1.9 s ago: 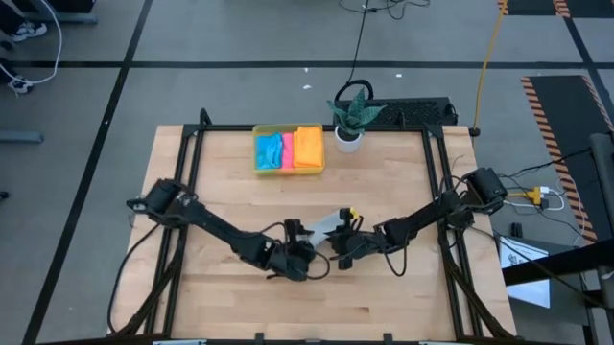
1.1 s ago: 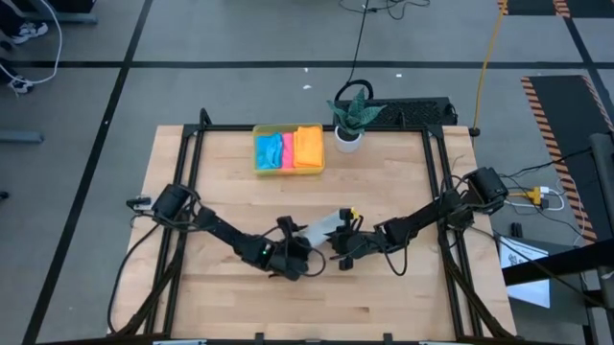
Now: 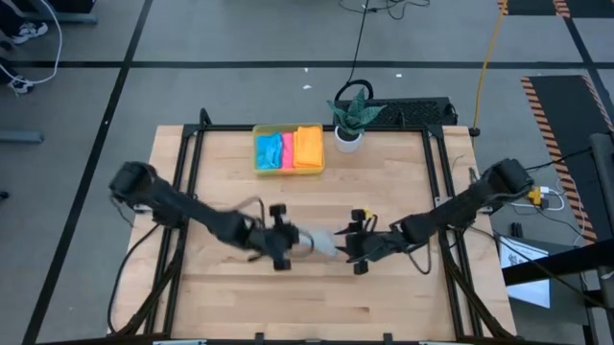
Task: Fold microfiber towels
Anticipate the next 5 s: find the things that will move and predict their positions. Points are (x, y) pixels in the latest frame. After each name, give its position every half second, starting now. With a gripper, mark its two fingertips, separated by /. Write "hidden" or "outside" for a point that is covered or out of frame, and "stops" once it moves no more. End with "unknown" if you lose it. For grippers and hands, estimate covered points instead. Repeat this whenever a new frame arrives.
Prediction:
folded light gray towel: (315, 241) (283, 154) (270, 108) (274, 121) (278, 134) (280, 140) (280, 146) (279, 150) stops
robot's left gripper: (302, 235)/(302, 236) (270, 154)/(271, 155) (255, 100)/(256, 101) (268, 118)/(269, 119) (278, 132)/(278, 133) (277, 155)/(278, 156) (282, 159)/(284, 164) (273, 155)/(277, 170) (285, 151)/(287, 158) (280, 158)/(281, 159) (288, 139)/(289, 140)
robot's right gripper: (334, 246)/(334, 235) (353, 245)/(353, 233) stops

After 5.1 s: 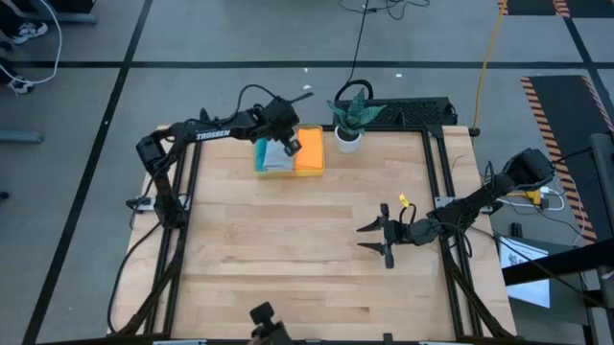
robot's left gripper: (292, 131)/(293, 132) (292, 134)/(292, 135) (285, 144)/(285, 145) (286, 168)/(286, 169) (282, 160)/(283, 161) (276, 167)/(276, 168) (287, 139)/(288, 140) (287, 135)/(287, 136) (277, 138)/(277, 139) (275, 139)/(276, 140) (282, 154)/(283, 155)

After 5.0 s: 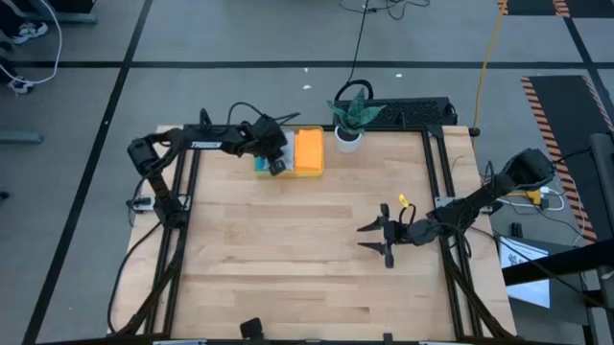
robot's left gripper: (283, 154)/(283, 155) (280, 153)/(280, 153) (255, 172)/(255, 172) (247, 182)/(247, 183) (249, 199)/(249, 200) (249, 204)/(249, 204) (247, 203)/(247, 203) (244, 193)/(244, 193) (241, 195)/(241, 195) (244, 196)/(244, 197) (245, 198)/(245, 198)
robot's right gripper: (358, 243)/(357, 232) (370, 227)/(370, 226) (377, 216)/(377, 216) (383, 217)/(383, 217) (386, 216)/(386, 216) (385, 206)/(385, 206) (384, 198)/(384, 198) (385, 190)/(385, 190) stops

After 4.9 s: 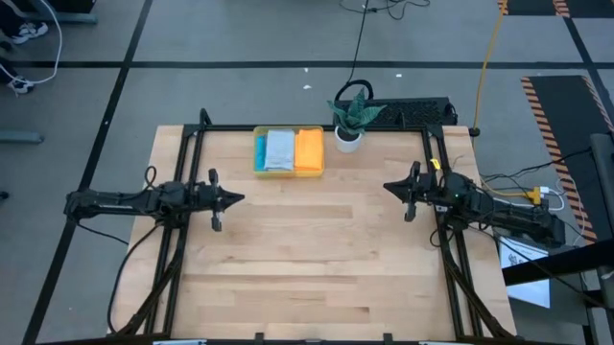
robot's right gripper: (383, 188)/(383, 188) (383, 189)/(383, 189) (384, 199)/(384, 199) (385, 210)/(385, 210) stops

